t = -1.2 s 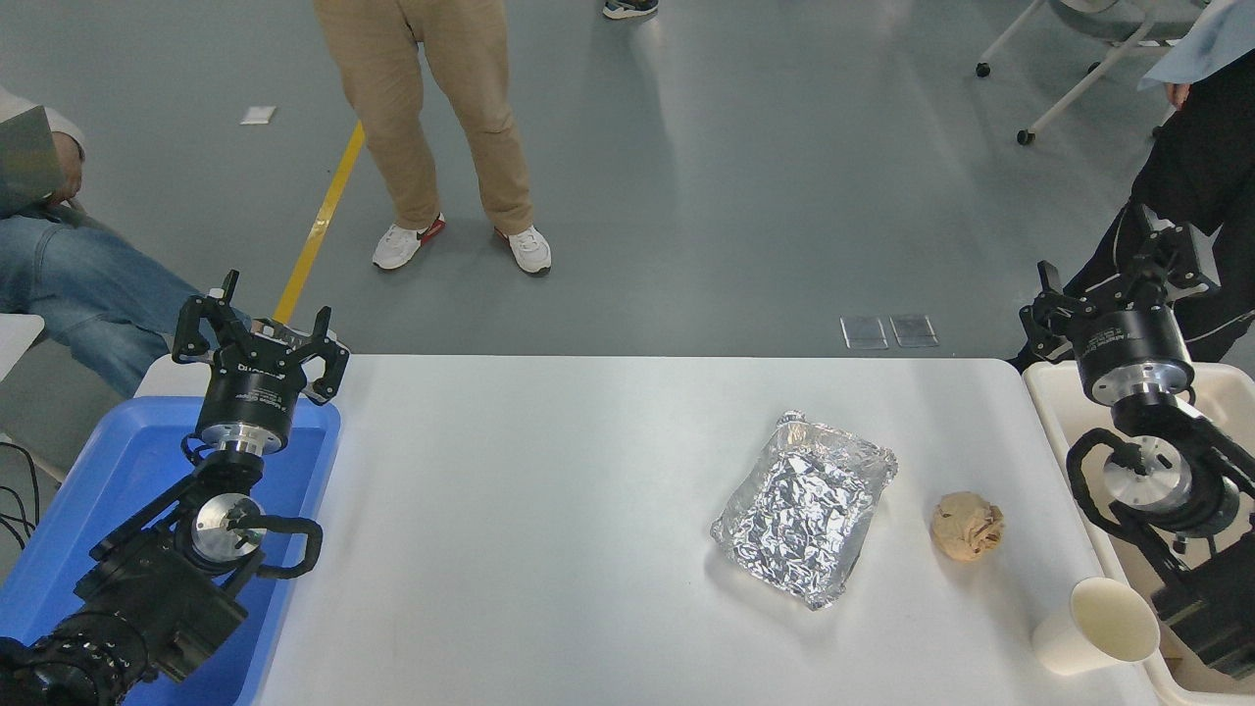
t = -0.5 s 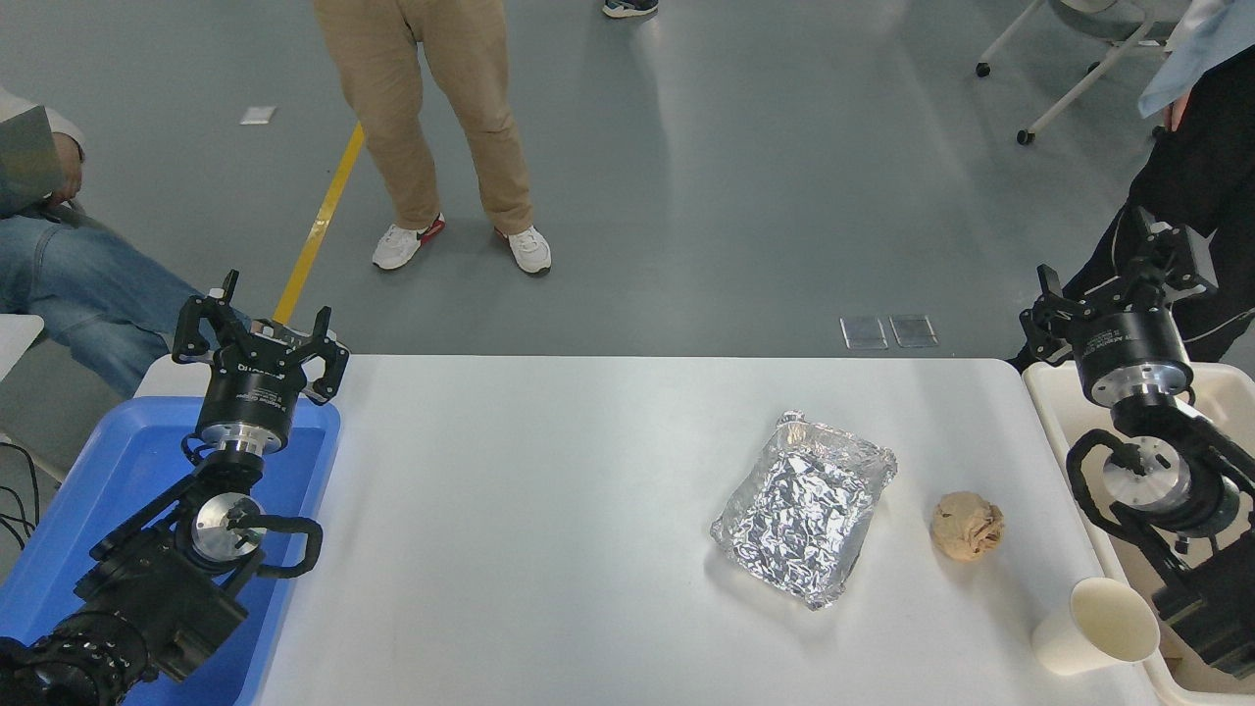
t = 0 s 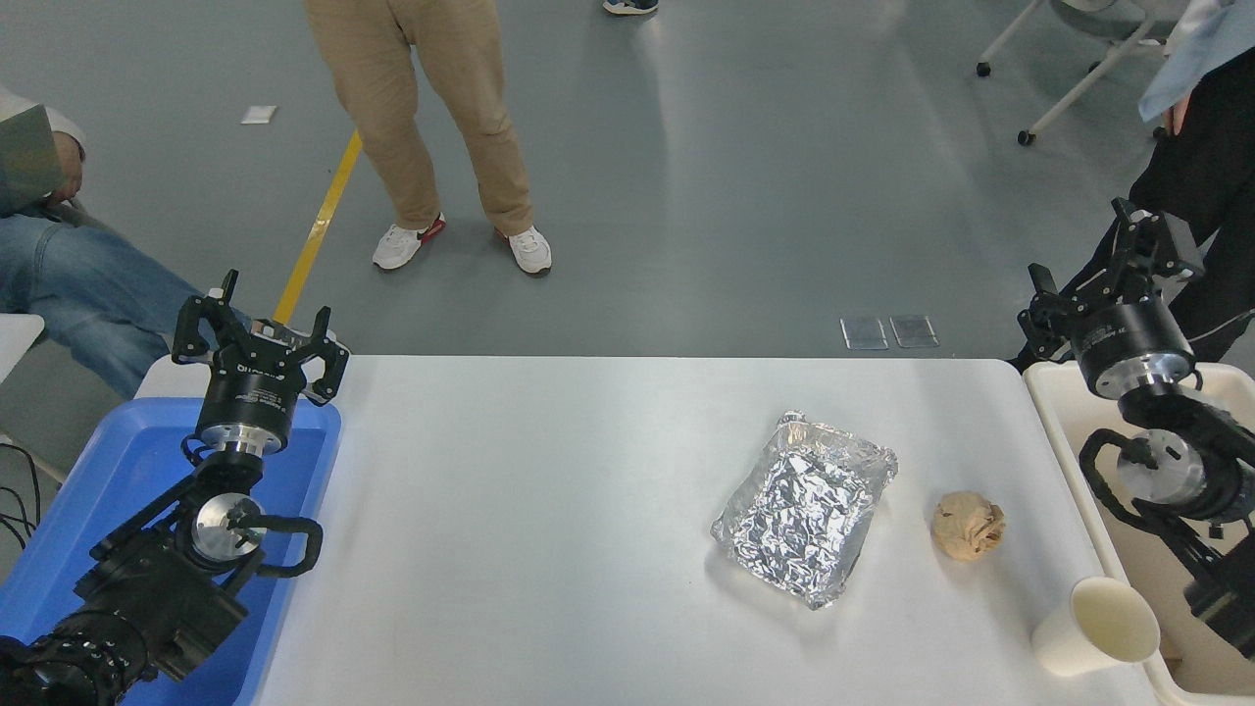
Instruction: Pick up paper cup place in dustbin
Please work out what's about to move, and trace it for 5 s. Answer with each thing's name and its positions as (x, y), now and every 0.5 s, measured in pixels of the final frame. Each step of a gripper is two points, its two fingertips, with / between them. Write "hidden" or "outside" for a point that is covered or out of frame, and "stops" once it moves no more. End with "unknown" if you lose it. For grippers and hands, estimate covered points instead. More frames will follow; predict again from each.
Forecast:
white paper cup: (1096, 628) (1096, 628) (1096, 628) (1096, 628) (1096, 628) (1096, 628) (1096, 628) (1099, 627) (1110, 598) (1110, 495) (1097, 343)
robot's right gripper: (1112, 208)/(1034, 269) (1101, 211)/(1069, 287) (1128, 297)/(1174, 366) (1204, 402)/outside (1229, 470)/outside (1188, 562)/outside (1127, 622)/(1236, 663) (1130, 632)/(1192, 658) (1145, 646)/(1145, 646) (1141, 527)/(1141, 527) (1119, 353)/(1119, 353)

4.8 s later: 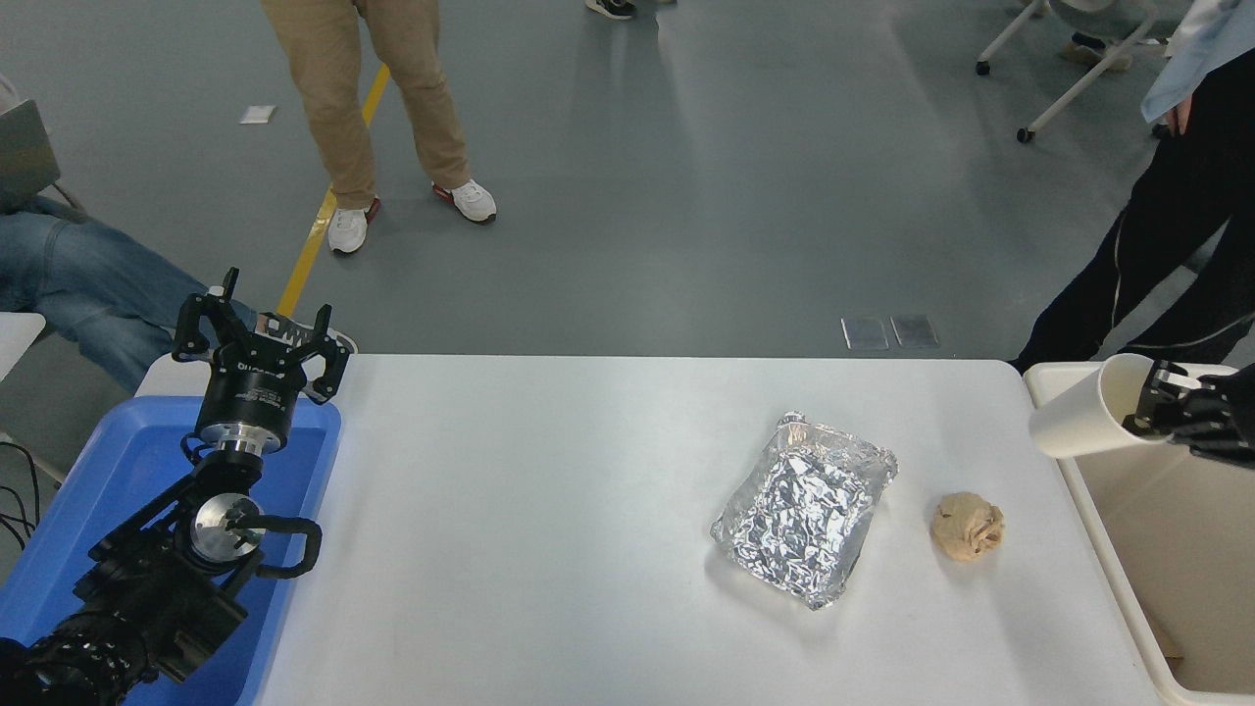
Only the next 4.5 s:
white paper cup: (1100, 408) (1092, 253) (1177, 198) (1245, 239) hidden hidden hidden hidden hidden hidden
robot's right gripper: (1124, 425)/(1124, 425) (1116, 274)/(1116, 274) (1215, 218)/(1215, 218) outside outside (1196, 513)/(1235, 591) (1188, 453)/(1226, 529) (1016, 289)/(1073, 344) (919, 314)/(997, 352) (942, 355)/(1039, 389)

